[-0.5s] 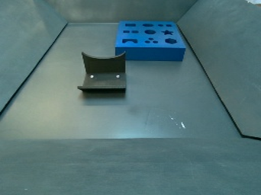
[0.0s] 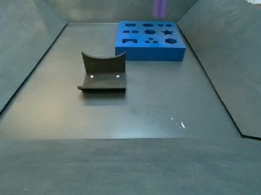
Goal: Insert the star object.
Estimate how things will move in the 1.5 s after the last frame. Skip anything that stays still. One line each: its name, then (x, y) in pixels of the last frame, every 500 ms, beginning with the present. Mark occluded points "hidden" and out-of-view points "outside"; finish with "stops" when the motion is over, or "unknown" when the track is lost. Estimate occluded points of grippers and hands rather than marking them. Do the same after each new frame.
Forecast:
purple star peg: (160, 3) (170, 12) (170, 16) (169, 19)

